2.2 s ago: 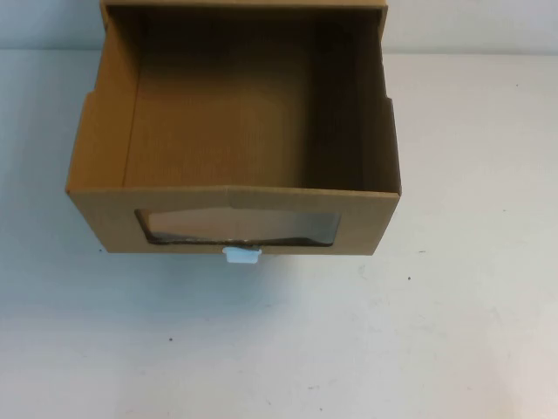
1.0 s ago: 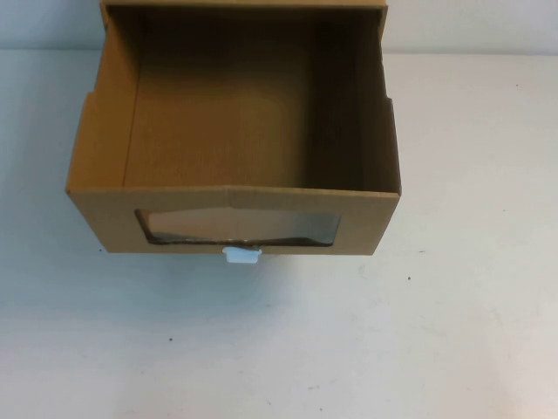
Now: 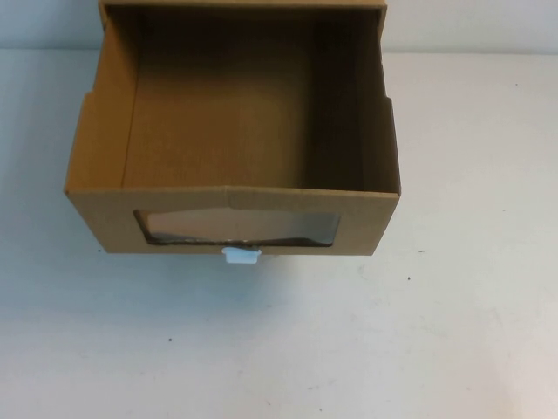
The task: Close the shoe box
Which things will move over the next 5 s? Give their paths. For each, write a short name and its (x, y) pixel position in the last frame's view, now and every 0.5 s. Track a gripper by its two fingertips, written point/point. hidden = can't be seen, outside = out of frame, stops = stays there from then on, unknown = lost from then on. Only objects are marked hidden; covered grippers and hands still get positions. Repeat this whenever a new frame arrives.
right gripper: outside outside outside outside outside outside outside (373, 251)/(369, 231) (270, 240)/(262, 219) (244, 229)/(235, 210) (240, 225)/(231, 206)

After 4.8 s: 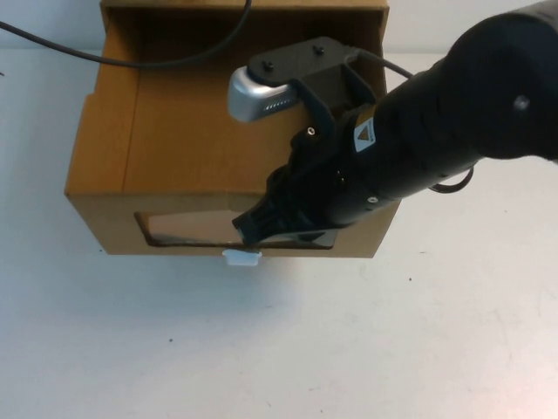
brown cardboard shoe box drawer: (237, 133) (241, 120) (244, 99) (246, 87) (245, 83) (245, 73) (245, 66) (245, 63) (244, 60) stops
right gripper: (245, 241)/(235, 222) (235, 194)/(226, 174) (231, 124)/(224, 106) (230, 86)/(224, 66) (237, 62)/(232, 42) (233, 42)/(229, 21) (233, 35)/(231, 14) (235, 35)/(233, 14) outside outside outside

